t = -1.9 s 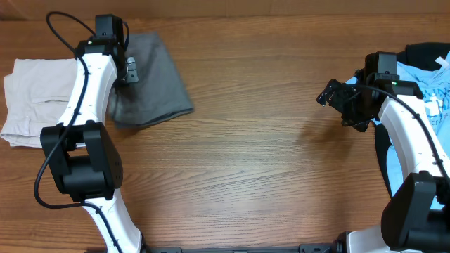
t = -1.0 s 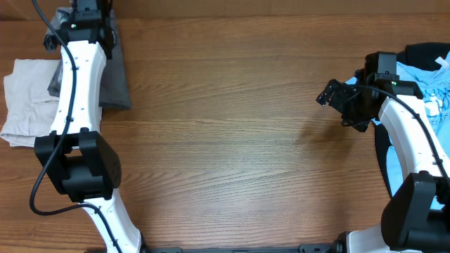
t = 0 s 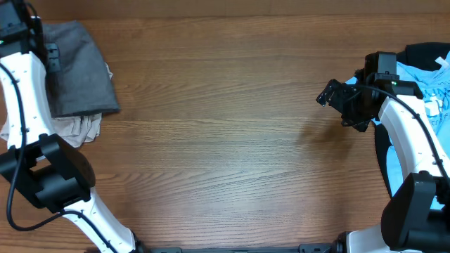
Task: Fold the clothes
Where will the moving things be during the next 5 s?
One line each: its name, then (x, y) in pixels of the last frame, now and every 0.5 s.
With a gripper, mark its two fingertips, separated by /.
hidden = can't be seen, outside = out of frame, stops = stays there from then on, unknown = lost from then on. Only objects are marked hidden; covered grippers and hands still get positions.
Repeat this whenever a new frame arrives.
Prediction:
folded gray shorts: (72, 72) (64, 80) (55, 88) (49, 92) stops
robot's left gripper: (35, 66)/(38, 66) (25, 66)/(29, 66) (12, 87)/(24, 84) outside/(14, 84) (2, 86)/(6, 83) (14, 108)/(18, 104) (17, 104)/(25, 96) (94, 59)/(126, 59) (91, 77)/(124, 85) (72, 94)/(105, 97) (82, 101)/(109, 105)

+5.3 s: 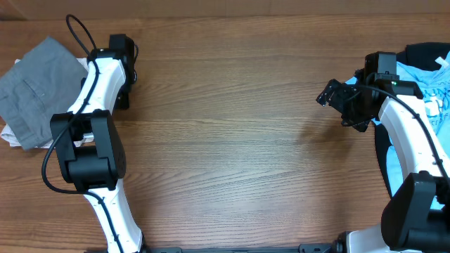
folded gray shorts: (47, 92) (47, 92) (47, 92) (52, 87) (59, 83) (64, 83) (68, 83) stops
robot's left gripper: (85, 104)/(110, 107) (88, 103)/(107, 105) (93, 104)/(97, 104) (94, 86)/(94, 86) (102, 64)/(102, 64) (105, 53)/(121, 45) (63, 55)/(66, 53) (23, 101)/(45, 80) (16, 109)/(38, 90) (18, 117)/(37, 93) (14, 118)/(29, 92)

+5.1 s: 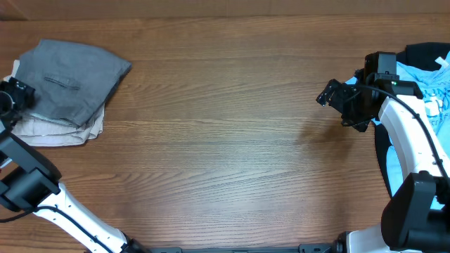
folded gray shorts: (70, 82) (70, 82) (70, 82) (70, 82) (67, 83) (61, 89) (59, 92) stops
robot's left gripper: (19, 119)/(33, 94) (28, 114)/(37, 95) (20, 113)/(30, 92) (19, 109)/(27, 94) (11, 92)/(11, 91) (4, 107)/(4, 107) (1, 126)/(8, 111) (79, 90)/(80, 89) (124, 86)/(153, 70) (137, 85)/(166, 70) (137, 85)/(166, 70)

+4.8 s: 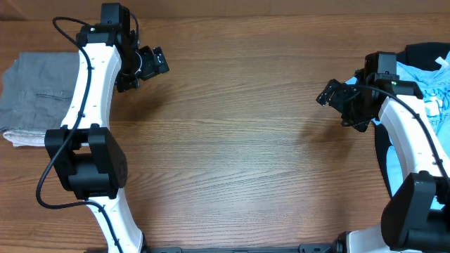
robot's right gripper: (318, 100)/(344, 118) (318, 100)/(344, 118) (318, 100)/(344, 118) (336, 82)/(366, 99) (366, 122)/(405, 126) (369, 190)/(408, 182) (374, 204)/(413, 197) (357, 169)/(393, 162) (340, 141)/(372, 133) (323, 140)/(352, 136) (318, 143)/(347, 143)

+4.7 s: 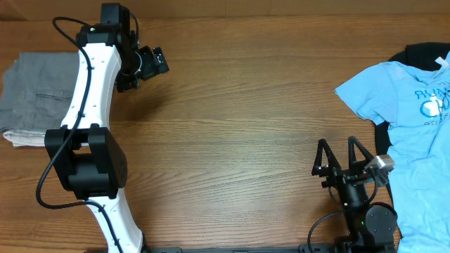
robot's left gripper: (137, 85)/(166, 70) (137, 85)/(166, 70) (137, 85)/(166, 71) (137, 85)/(166, 71) (141, 82)/(171, 68) (163, 62)/(207, 60) (86, 112)/(141, 117) (80, 163)/(131, 161) (107, 151)/(141, 137) (126, 146)/(153, 135) (127, 155)/(153, 144)

